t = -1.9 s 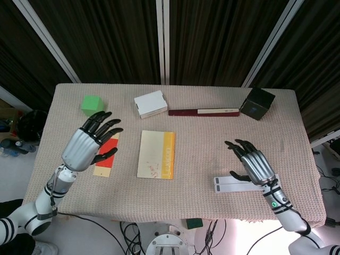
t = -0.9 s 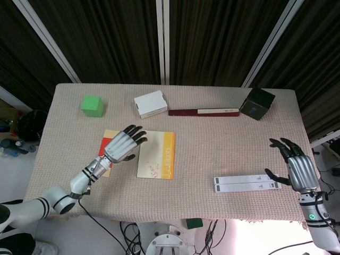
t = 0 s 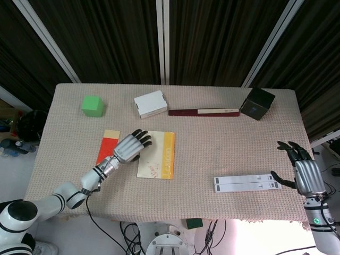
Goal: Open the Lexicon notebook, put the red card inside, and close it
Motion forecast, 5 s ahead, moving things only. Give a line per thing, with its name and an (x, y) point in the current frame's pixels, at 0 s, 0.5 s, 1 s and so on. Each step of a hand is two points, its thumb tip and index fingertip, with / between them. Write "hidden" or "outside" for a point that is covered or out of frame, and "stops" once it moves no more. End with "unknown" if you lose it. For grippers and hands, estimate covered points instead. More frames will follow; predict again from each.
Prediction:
cream and yellow Lexicon notebook: (156, 155) (156, 155) (165, 154) (171, 153) (173, 153) (154, 155) (136, 157) (147, 158) stops
left robot hand: (140, 156)/(152, 143) (140, 157)/(152, 143) (149, 156)/(159, 144) (156, 157)/(169, 145) (167, 156)/(176, 148) (157, 156)/(164, 150) (149, 160)/(158, 154) (166, 169)/(182, 155) (138, 151)/(150, 135) (116, 149)/(121, 141) (114, 152)/(119, 147)
right robot hand: (271, 172)/(278, 142) (272, 172)/(279, 142) (276, 174)/(284, 144) (279, 174)/(289, 145) (282, 175)/(292, 145) (280, 176)/(289, 147) (278, 178)/(287, 148) (283, 180)/(293, 150) (279, 178)/(289, 148) (276, 177)/(284, 147) (276, 177)/(285, 148)

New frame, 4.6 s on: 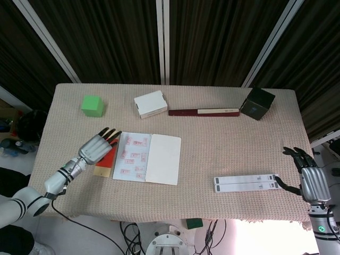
red card with tan ends: (107, 153) (107, 153) (107, 153) (107, 153) (104, 154) (100, 154) (100, 154) (100, 154) (100, 154) (103, 154) (117, 154)
left robot hand: (114, 149)/(117, 143) (114, 153)/(119, 148) (115, 156)/(120, 150) (115, 156)/(121, 151) (112, 154)/(118, 148) (105, 151)/(111, 145) (102, 152)/(108, 146) (103, 156)/(110, 149) (105, 157)/(111, 150) (108, 157)/(114, 150) (122, 157)/(128, 150)

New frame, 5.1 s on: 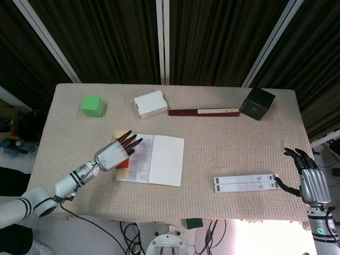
red card with tan ends: (123, 155) (141, 158) (142, 156) (138, 155) (139, 157) (140, 158) (140, 158) (140, 158) (145, 159) stops
left robot hand: (128, 157)/(134, 151) (147, 162)/(154, 156) (149, 161)/(156, 155) (145, 160)/(151, 155) (145, 161)/(152, 155) (143, 152)/(150, 144) (142, 147)/(149, 138) (143, 147)/(150, 138) (150, 148)/(158, 140) (150, 149)/(159, 139) (144, 179)/(162, 163)

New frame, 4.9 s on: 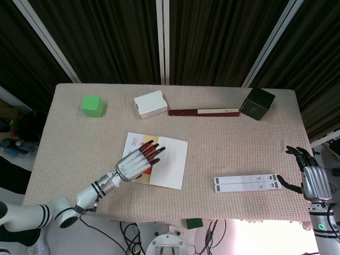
cream and yellow Lexicon notebook: (153, 160) (153, 160) (153, 160) (153, 159) (150, 152) (141, 143) (134, 140) (130, 138) (127, 136) (125, 135) (124, 136)
red card with tan ends: (147, 159) (147, 159) (147, 159) (146, 158) (144, 153) (138, 144) (137, 142) (134, 140) hidden hidden hidden
left robot hand: (142, 175)/(160, 159) (154, 192)/(173, 178) (160, 189)/(177, 176) (166, 185)/(180, 173) (164, 177)/(175, 165) (153, 166)/(160, 151) (144, 159)/(147, 142) (135, 158)/(132, 140) (125, 158)/(120, 138) (111, 155)/(107, 136) (84, 150)/(82, 130)

